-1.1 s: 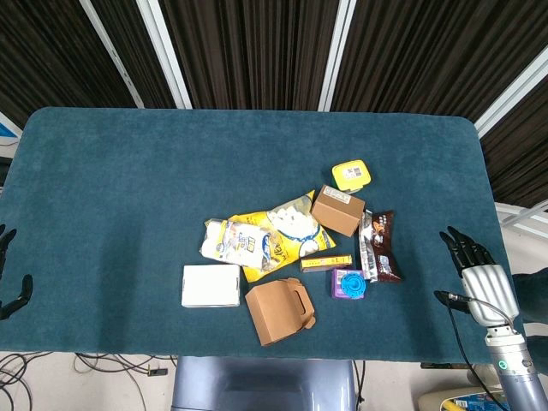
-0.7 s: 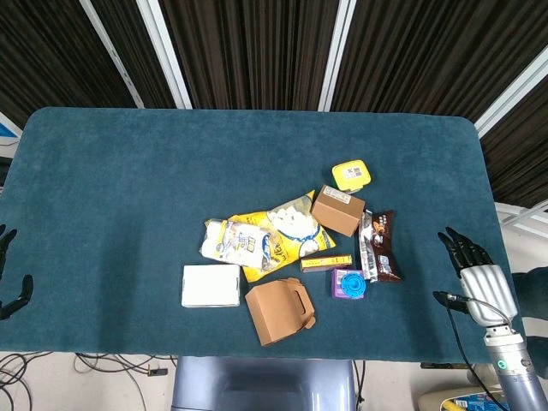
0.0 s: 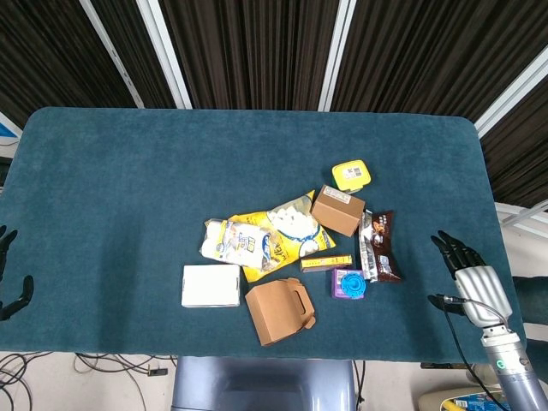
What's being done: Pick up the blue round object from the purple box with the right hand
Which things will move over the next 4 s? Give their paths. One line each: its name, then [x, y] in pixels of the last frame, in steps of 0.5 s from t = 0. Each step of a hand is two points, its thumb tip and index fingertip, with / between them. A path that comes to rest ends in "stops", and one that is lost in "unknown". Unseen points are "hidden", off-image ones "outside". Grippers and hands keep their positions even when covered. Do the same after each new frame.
blue round object: [353, 285] [353, 285] [353, 285] [353, 285] [353, 284] [353, 283] [352, 282] [352, 276] [357, 262]
right robot hand: [428, 297]/[432, 237] [406, 300]/[397, 241] [363, 298]/[345, 253] [352, 297]/[337, 257] [354, 294]/[340, 260] [354, 291]/[342, 264] [353, 292]/[342, 266] [352, 285]/[344, 259] [360, 273]/[351, 246]

